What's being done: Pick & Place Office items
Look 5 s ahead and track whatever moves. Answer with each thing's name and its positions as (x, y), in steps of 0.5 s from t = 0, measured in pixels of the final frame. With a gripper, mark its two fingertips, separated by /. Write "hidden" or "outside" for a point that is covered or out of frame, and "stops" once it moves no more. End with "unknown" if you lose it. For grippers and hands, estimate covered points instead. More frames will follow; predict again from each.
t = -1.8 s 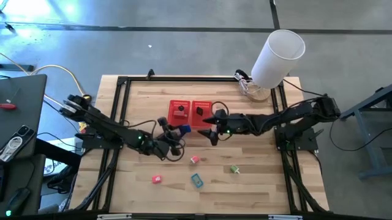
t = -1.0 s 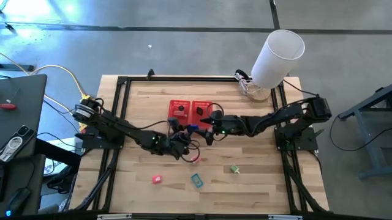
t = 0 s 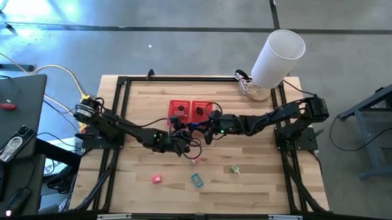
dark blue rectangular sharpener: (194, 126) (194, 126) (194, 125) (195, 129) (193, 136) (193, 136) (193, 136) (194, 137) (194, 137) stops
robot's left gripper: (192, 124)/(193, 129) (192, 122)/(194, 130) (194, 133)/(195, 143) (186, 134)/(187, 144) (185, 136)/(186, 145) (191, 139)/(191, 147) (190, 136)/(190, 145) (194, 138)/(193, 147) (195, 138)/(194, 147) (195, 142)/(195, 146) (195, 143)/(195, 145)
robot's right gripper: (196, 127)/(198, 124) (197, 127)/(198, 125) (197, 127)/(198, 125) (198, 131)/(199, 129) (198, 138)/(198, 136) (198, 138)/(198, 136) (197, 140)/(198, 139) (198, 138)/(198, 136) stops

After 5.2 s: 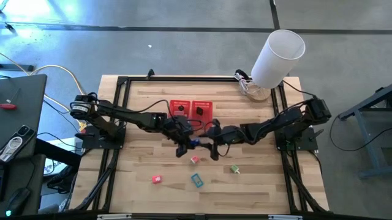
dark blue rectangular sharpener: (194, 143) (191, 155) (195, 150) (195, 152) (196, 152) (196, 153) (197, 153) (199, 151) (202, 148) (204, 141) (205, 127)
robot's left gripper: (194, 147)/(194, 149) (189, 160)/(188, 161) (194, 156)/(193, 157) (194, 157)/(194, 157) (194, 159)/(194, 160) (195, 159)/(194, 159) (195, 159)/(195, 160) (196, 157)/(195, 159) (203, 140)/(203, 142) (198, 129)/(199, 132) (185, 131)/(186, 134)
robot's right gripper: (198, 144)/(198, 137) (199, 154)/(198, 142) (199, 159)/(197, 146) (198, 158)/(196, 147) (198, 157)/(195, 149) (198, 157)/(196, 149) (198, 158)/(196, 151) (199, 158)/(197, 152) (202, 156)/(201, 150) (208, 144)/(208, 138) (206, 129)/(207, 123)

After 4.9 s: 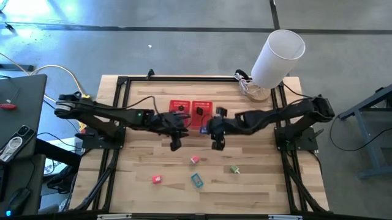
dark blue rectangular sharpener: (205, 130) (205, 120) hidden hidden hidden hidden hidden hidden hidden hidden hidden
robot's left gripper: (188, 131)/(189, 135) (178, 133)/(179, 137) (178, 136)/(178, 140) (178, 138)/(178, 142) (178, 138)/(178, 142) (177, 142)/(177, 146) (176, 145)/(176, 149) stops
robot's right gripper: (206, 132)/(207, 126) (206, 122)/(207, 116) (205, 122)/(206, 116) (207, 118)/(207, 113) (207, 121)/(207, 115) (205, 121)/(205, 116) (204, 122)/(204, 117) stops

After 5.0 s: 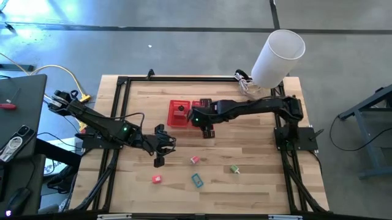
robot's left gripper: (175, 146)/(176, 150) (175, 149)/(175, 153) (173, 153)/(173, 157) (173, 153)/(173, 157) (173, 153)/(173, 157) (175, 150)/(175, 154) (174, 163)/(173, 166) (173, 165)/(172, 169) (172, 166)/(171, 170) (172, 166)/(171, 170) (179, 156)/(178, 160)
robot's right gripper: (202, 124)/(201, 116) (216, 152)/(215, 144) (228, 161)/(229, 154) (230, 169)/(233, 162) (233, 173)/(237, 166) (233, 172)/(236, 166) (232, 173)/(235, 167) (230, 170)/(234, 164) (232, 171)/(236, 165) (235, 170)/(237, 166) (237, 156)/(239, 151)

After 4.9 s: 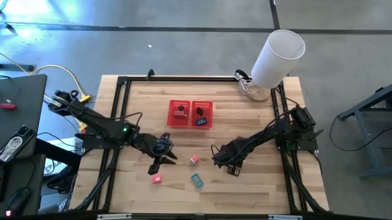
small green and white stamp: hidden hidden (217, 138) (215, 138) (213, 139) (212, 140) (208, 144) (204, 147) (202, 149) stops
robot's left gripper: (177, 159)/(176, 163) (185, 137)/(184, 141) (186, 129)/(186, 133) (183, 135)/(183, 139) (183, 140)/(183, 144) (188, 138)/(187, 147) (189, 139)/(186, 150) (189, 139)/(187, 149) (191, 139)/(188, 149) (199, 146)/(195, 154) (200, 149)/(197, 156)
robot's right gripper: (237, 161)/(239, 156) (240, 139)/(242, 134) (224, 134)/(225, 130) (210, 141)/(210, 136) (209, 142)/(209, 137) (210, 143)/(209, 137) (205, 148)/(205, 143) (200, 152)/(200, 148) stops

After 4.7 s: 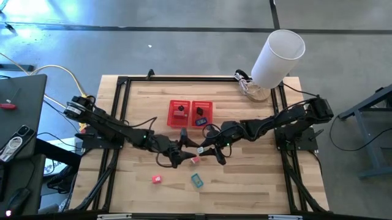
small green and white stamp: (201, 150) (201, 151) (202, 151) (194, 154) (192, 154) (193, 154) (194, 154) (195, 153) (193, 150) (190, 152) (190, 156)
robot's left gripper: (200, 147)/(197, 156) (201, 150)/(197, 158) (204, 152)/(200, 159) (203, 155)/(198, 163) (203, 157)/(198, 164) (202, 158)/(199, 163) (200, 158)/(198, 162) (200, 154)/(198, 158) (194, 152)/(194, 155) (193, 153)/(193, 156) (193, 158)/(193, 160)
robot's right gripper: (199, 154)/(198, 150) (199, 154)/(198, 150) (201, 155)/(199, 151) (195, 162)/(194, 158) (194, 158)/(193, 154) (195, 160)/(194, 156) (194, 157)/(193, 152) (201, 152)/(201, 147) (195, 149)/(195, 143) (193, 154)/(192, 148) (193, 156)/(192, 149)

